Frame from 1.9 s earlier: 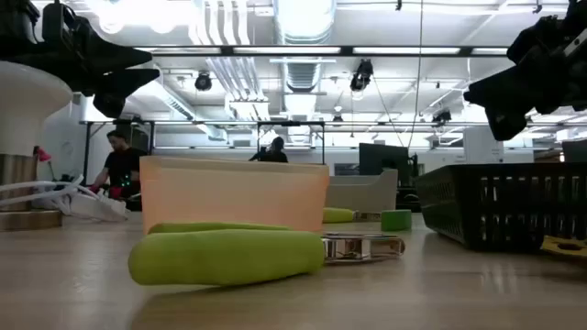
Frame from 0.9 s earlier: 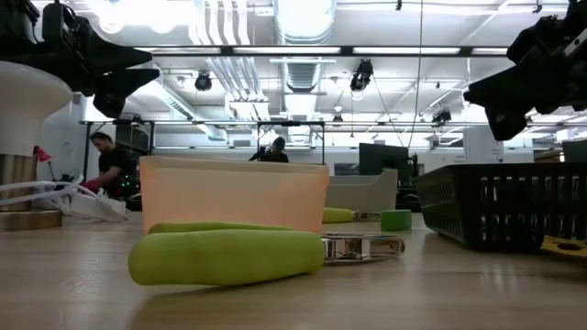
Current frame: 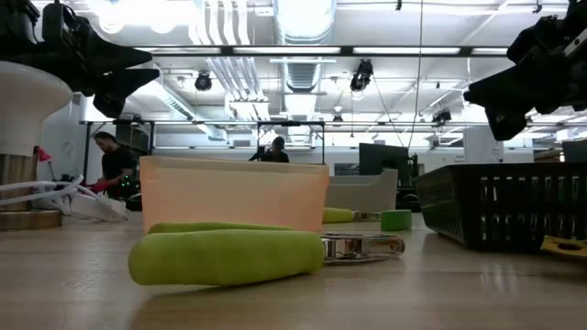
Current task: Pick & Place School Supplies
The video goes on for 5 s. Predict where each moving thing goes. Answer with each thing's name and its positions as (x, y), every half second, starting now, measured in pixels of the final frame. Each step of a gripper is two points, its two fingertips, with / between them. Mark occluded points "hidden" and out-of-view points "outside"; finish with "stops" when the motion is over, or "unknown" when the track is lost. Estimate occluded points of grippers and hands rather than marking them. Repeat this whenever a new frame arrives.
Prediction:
robot's right gripper: (468, 93)/(465, 98) (468, 93)/(465, 98) (468, 93)/(465, 98) (465, 91)/(462, 95) (461, 46)/(459, 52) (456, 71)/(458, 77) (452, 104)/(456, 107) (474, 138)/(486, 141) (477, 172)/(490, 171) (465, 187)/(484, 185) (466, 201)/(485, 200)

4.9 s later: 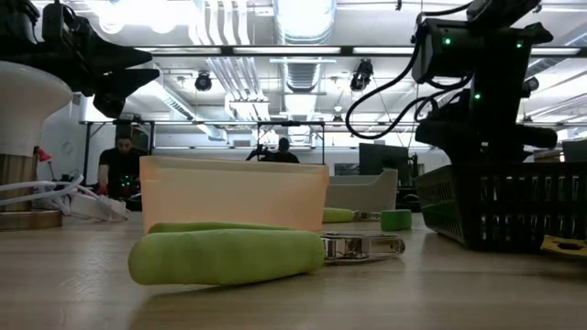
robot's right gripper: (465, 197)/(485, 196) (469, 216)/(489, 216) (471, 226)/(490, 226) (470, 224)/(482, 224) (473, 224)/(480, 224) (452, 175)/(459, 176) (399, 104)/(404, 107) (362, 137)/(367, 138) (352, 182)/(358, 182) (356, 203)/(362, 203) (363, 208)/(369, 208)

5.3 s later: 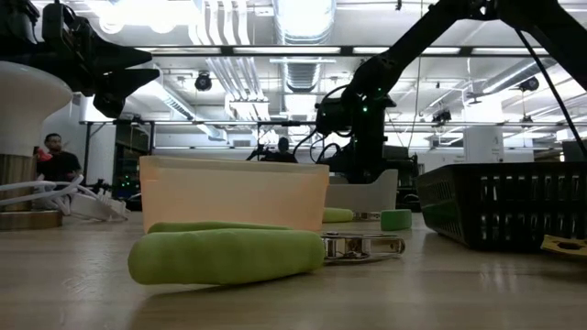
robot's right gripper: (363, 209)/(369, 209) (360, 209)/(371, 208) (350, 200)/(363, 200) (334, 137)/(348, 141) (359, 75)/(373, 81) (389, 48)/(402, 56) (426, 101)/(443, 108) (473, 115)/(498, 124) (522, 137)/(556, 145) (537, 171)/(574, 175) (537, 184)/(578, 189)

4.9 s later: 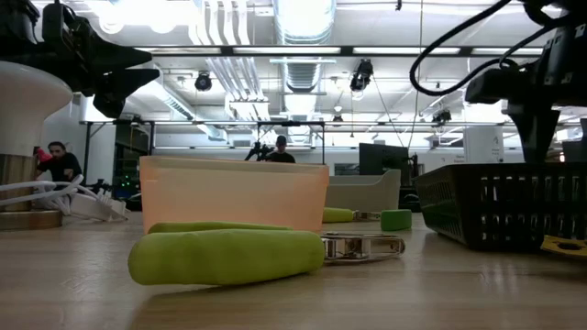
small green eraser: hidden hidden hidden hidden hidden hidden hidden hidden hidden (499, 126) (447, 91)
robot's right gripper: (535, 178)/(575, 183) (538, 200)/(580, 208) (535, 219)/(576, 229) (518, 214)/(556, 223) (536, 223)/(578, 230) (545, 226)/outside (558, 228)/outside (567, 229)/outside (556, 209)/(574, 210) (481, 116)/(492, 120) (441, 81)/(448, 85)

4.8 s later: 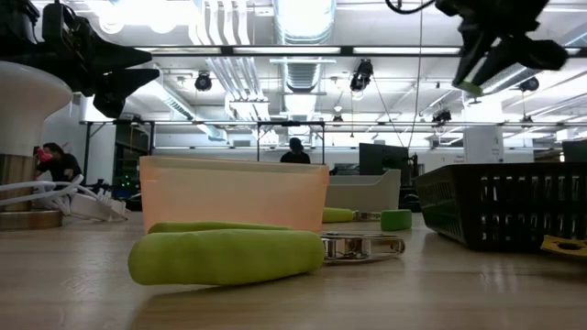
small green eraser: (471, 88) (411, 95) (378, 137) (351, 173) hidden hidden hidden hidden hidden hidden hidden
robot's right gripper: (458, 86)/(466, 90) (401, 94)/(407, 98) (348, 134)/(354, 137) (346, 170)/(352, 173) (342, 190)/(348, 192) (346, 195)/(352, 198) (341, 190)/(350, 195) (338, 153)/(346, 158) (394, 106)/(405, 109) (462, 126)/(477, 133) (477, 159)/(489, 166)

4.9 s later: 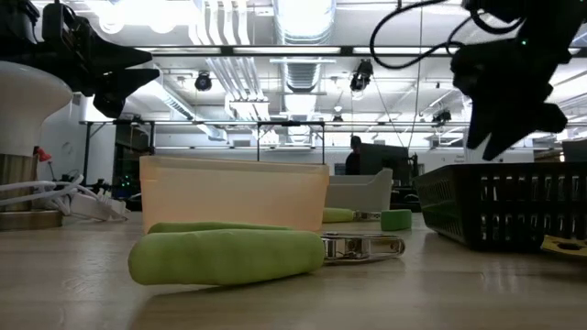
robot's right gripper: (472, 150)/(486, 159) (474, 181)/(485, 187) (478, 195)/(488, 200) (488, 216)/(497, 217) (508, 218)/(517, 217) (479, 184)/(488, 186) (469, 201)/(479, 203) (468, 214)/(484, 215) (488, 225)/(505, 225) (509, 214)/(531, 214) (504, 201)/(535, 206)

